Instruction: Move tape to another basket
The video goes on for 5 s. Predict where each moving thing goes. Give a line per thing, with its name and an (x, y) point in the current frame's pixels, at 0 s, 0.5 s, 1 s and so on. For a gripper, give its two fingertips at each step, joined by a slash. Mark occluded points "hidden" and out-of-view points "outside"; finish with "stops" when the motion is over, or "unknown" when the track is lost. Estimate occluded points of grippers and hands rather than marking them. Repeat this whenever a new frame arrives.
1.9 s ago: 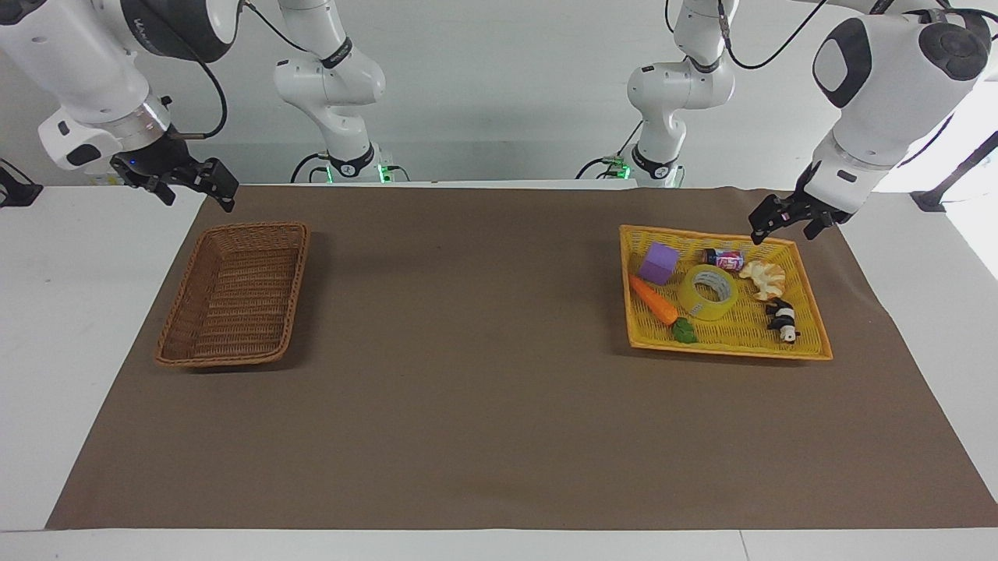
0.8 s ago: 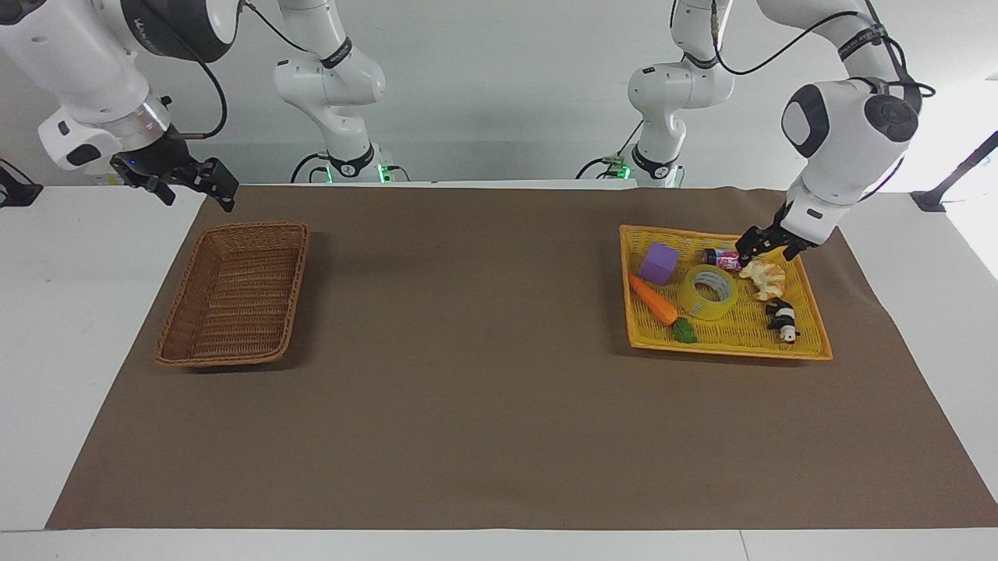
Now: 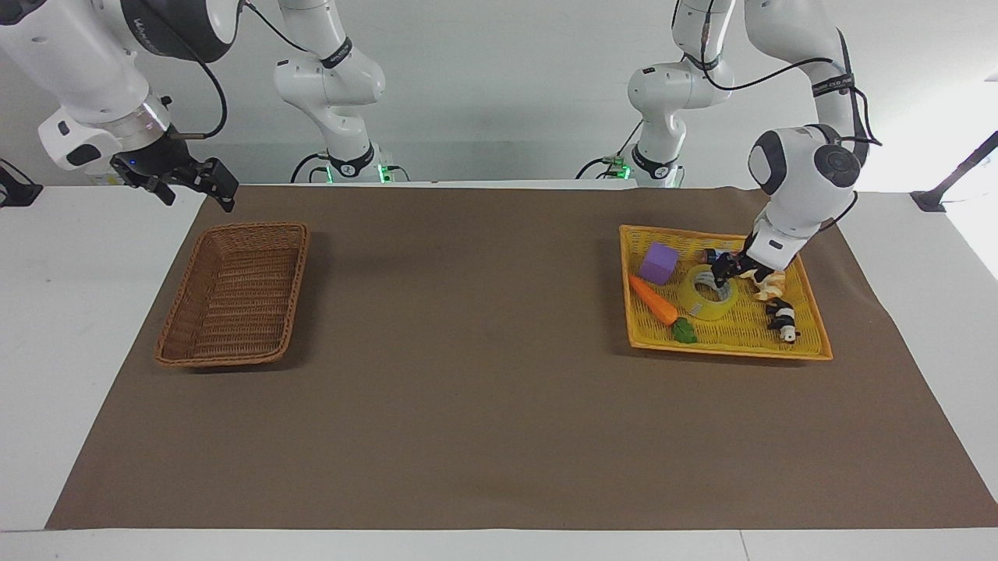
yellow tape roll: (708, 293) (708, 293) (708, 293) (708, 293) (709, 289) (680, 287) (594, 270) (547, 256) (530, 240) (533, 232) (534, 232)
robot's left gripper: (721, 284)/(758, 279) (716, 287)/(747, 283) (710, 290)/(739, 287) (709, 292)/(733, 289) (718, 294)/(727, 293) (708, 293)/(717, 293) (601, 278)/(610, 278) (539, 261)/(548, 262) (542, 252)/(552, 252) (546, 244)/(556, 245) (546, 244)/(556, 245)
robot's right gripper: (173, 200)/(228, 207) (173, 200)/(228, 207) (173, 200)/(228, 207) (173, 200)/(228, 207) (173, 200)/(228, 207) (173, 200)/(228, 207) (173, 200)/(228, 207) (184, 204)/(240, 206) (288, 220)/(320, 195) (425, 241)/(452, 209) (476, 251)/(504, 220)

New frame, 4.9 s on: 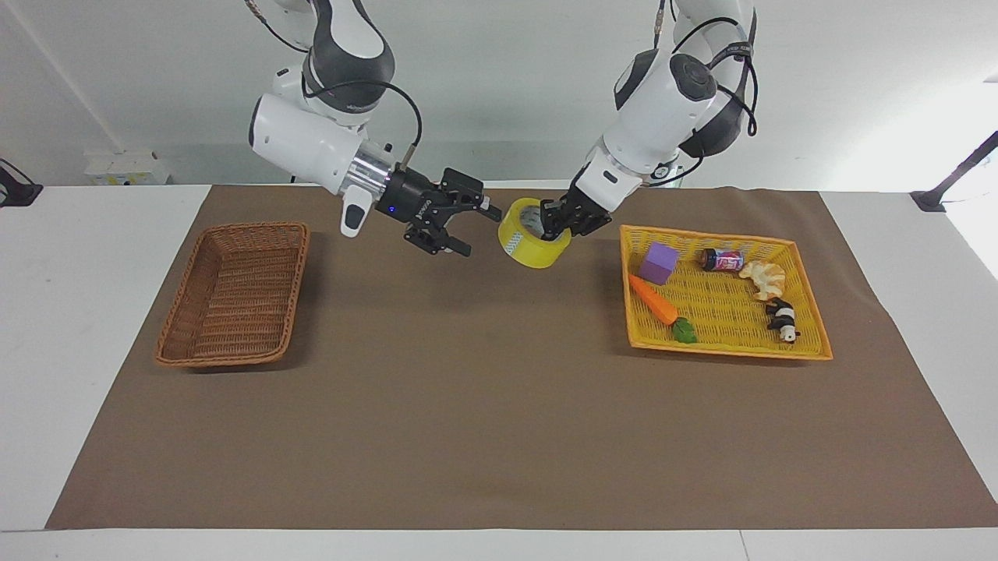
yellow tape roll: (533, 232) (535, 232) (539, 234) (541, 233) (541, 231) (541, 230) (542, 229) (528, 233) (443, 247) (285, 248) (265, 261)
robot's left gripper: (546, 244)/(556, 245) (547, 243)/(556, 244) (551, 244)/(560, 244) (553, 242)/(562, 242) (553, 242)/(563, 242) (554, 240)/(563, 240) (554, 239)/(563, 240) (551, 220)/(585, 221) (660, 231)/(704, 224) (772, 242)/(819, 237) (787, 240)/(833, 233)
robot's right gripper: (470, 250)/(498, 218) (496, 249)/(524, 220) (499, 249)/(527, 222) (511, 241)/(538, 216) (513, 241)/(537, 219) (515, 240)/(537, 220) (521, 238)/(537, 223) (520, 238)/(536, 224) (419, 255)/(431, 239) (268, 253)/(275, 240) (229, 270)/(236, 259)

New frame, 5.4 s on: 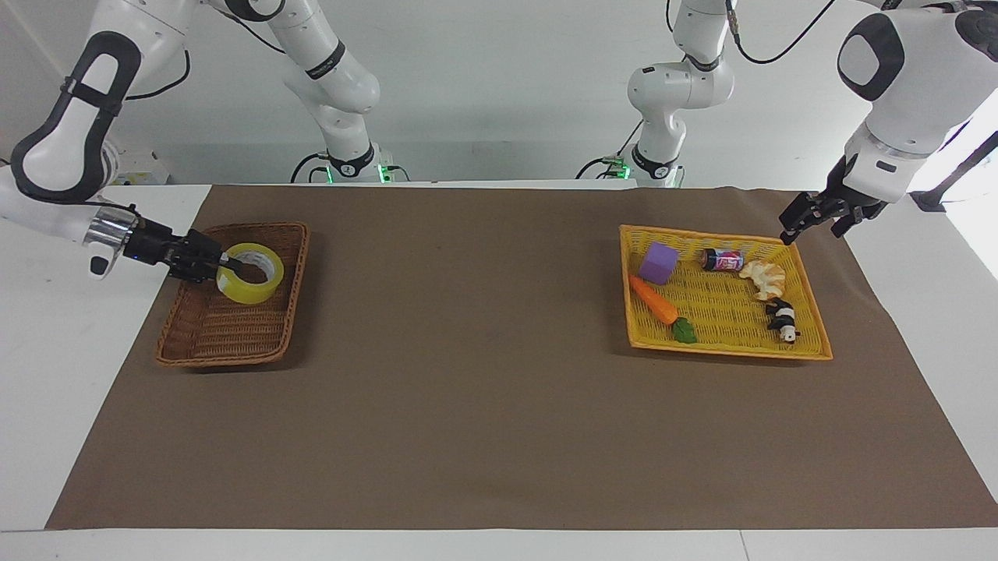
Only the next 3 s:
robot's right gripper: (233, 279)/(241, 268) (240, 287)/(249, 275) (233, 288)/(247, 273) (184, 283)/(218, 261) (168, 253)/(217, 240) (174, 203)/(229, 204) (184, 206)/(241, 206)

